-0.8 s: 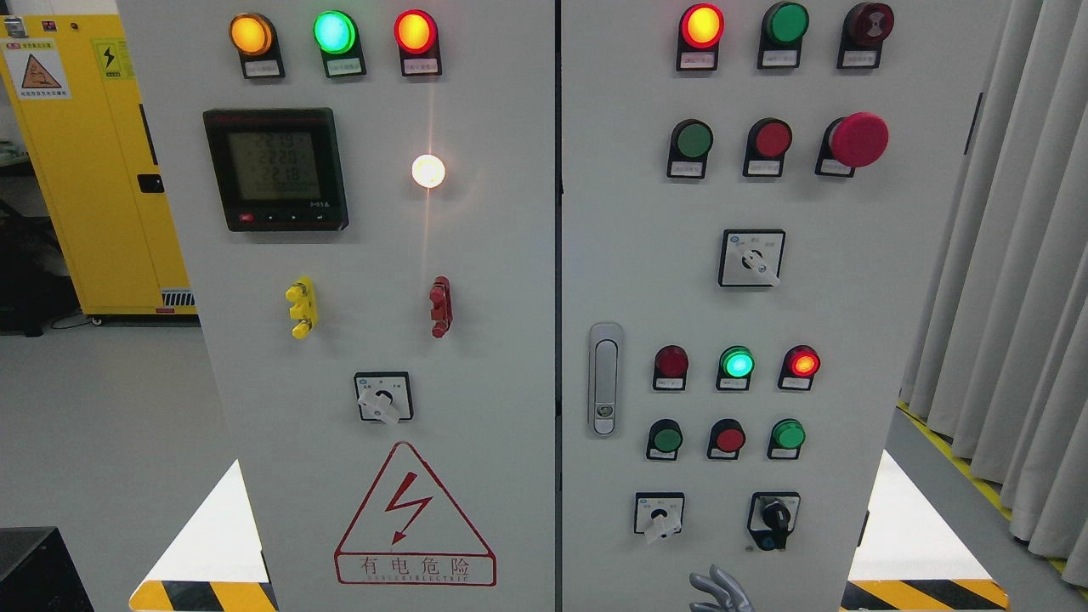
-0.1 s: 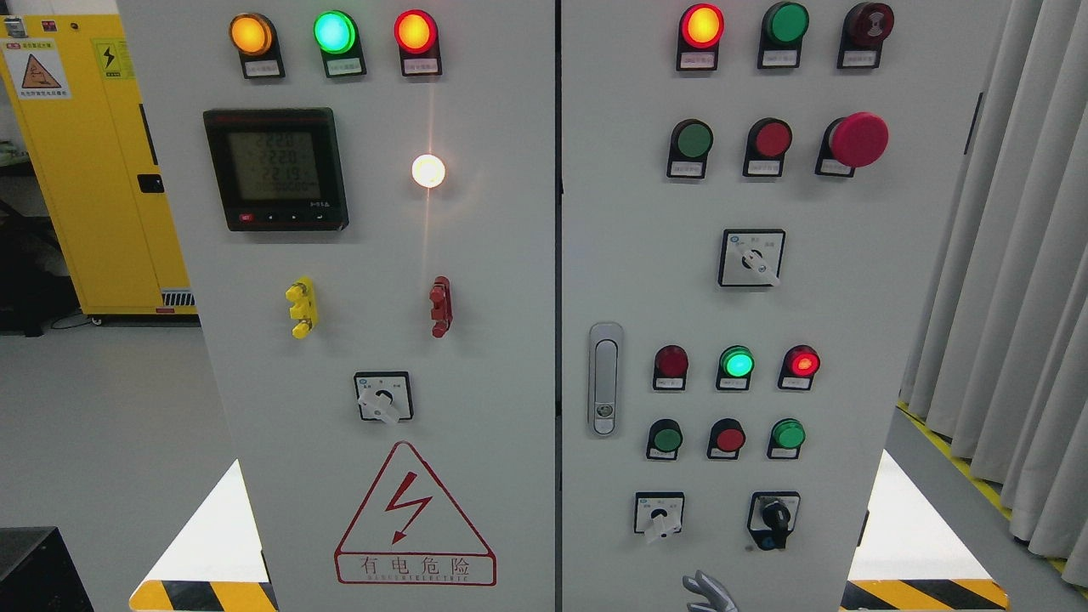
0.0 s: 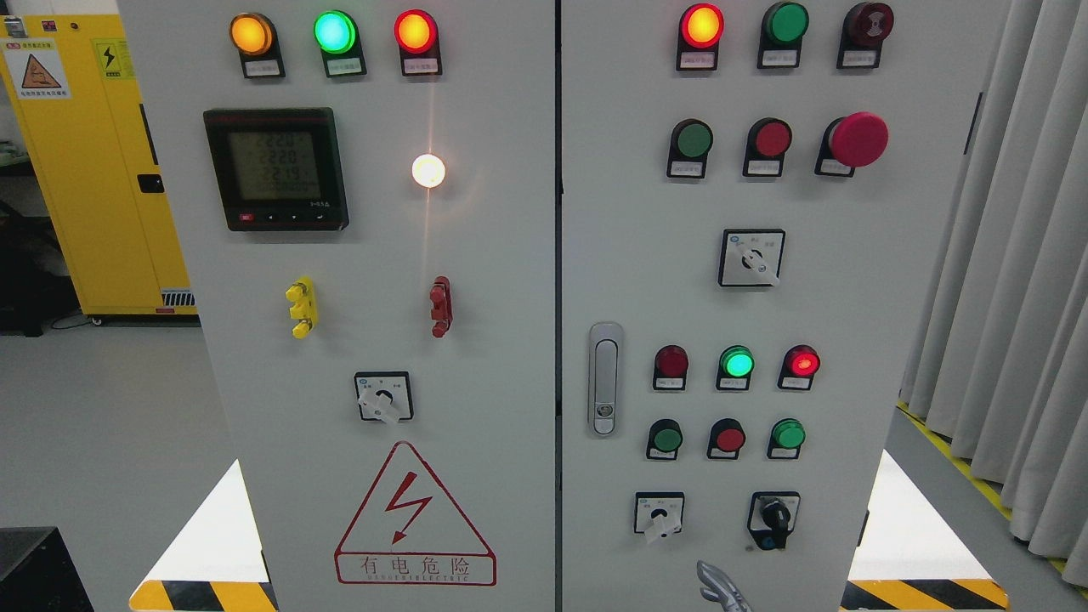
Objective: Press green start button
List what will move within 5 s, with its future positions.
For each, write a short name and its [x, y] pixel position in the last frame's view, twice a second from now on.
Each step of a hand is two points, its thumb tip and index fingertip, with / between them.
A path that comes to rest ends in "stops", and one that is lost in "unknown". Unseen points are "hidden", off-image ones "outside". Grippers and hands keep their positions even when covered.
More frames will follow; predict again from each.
robot hand: [683, 610]/[699, 563] [684, 598]/[690, 520] [690, 576]/[688, 476] [687, 558]/[680, 460] [676, 550]/[664, 456] [669, 544]/[656, 453] [668, 540]/[658, 450] [668, 536]/[662, 447] stops

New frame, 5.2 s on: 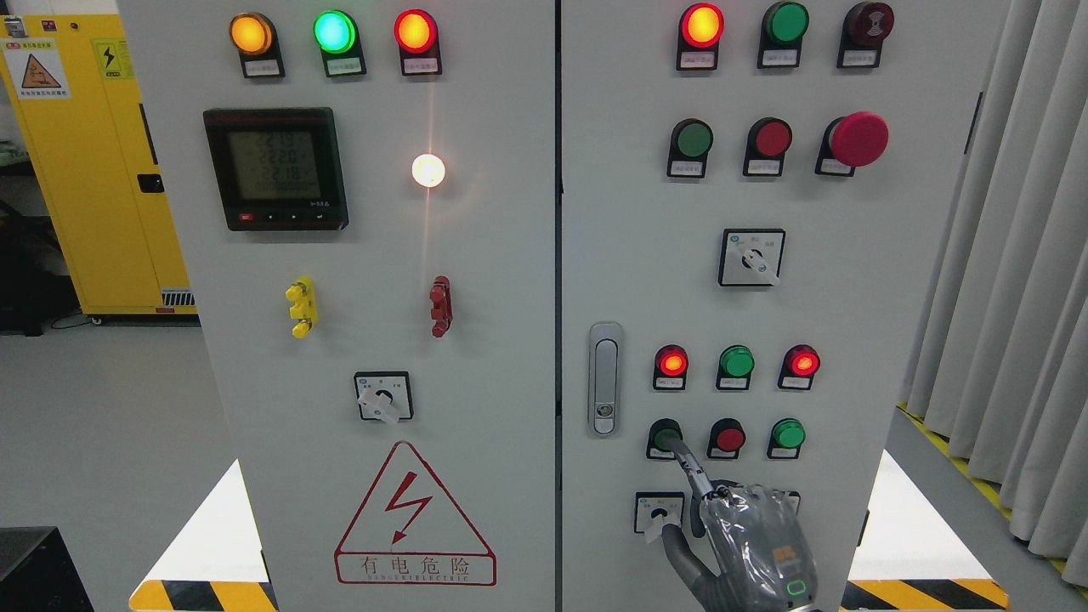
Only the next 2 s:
robot hand: [670, 527]/[668, 440] [664, 532]/[673, 438] [653, 544]/[686, 440] [643, 567]/[684, 454] [643, 576]/[680, 454]

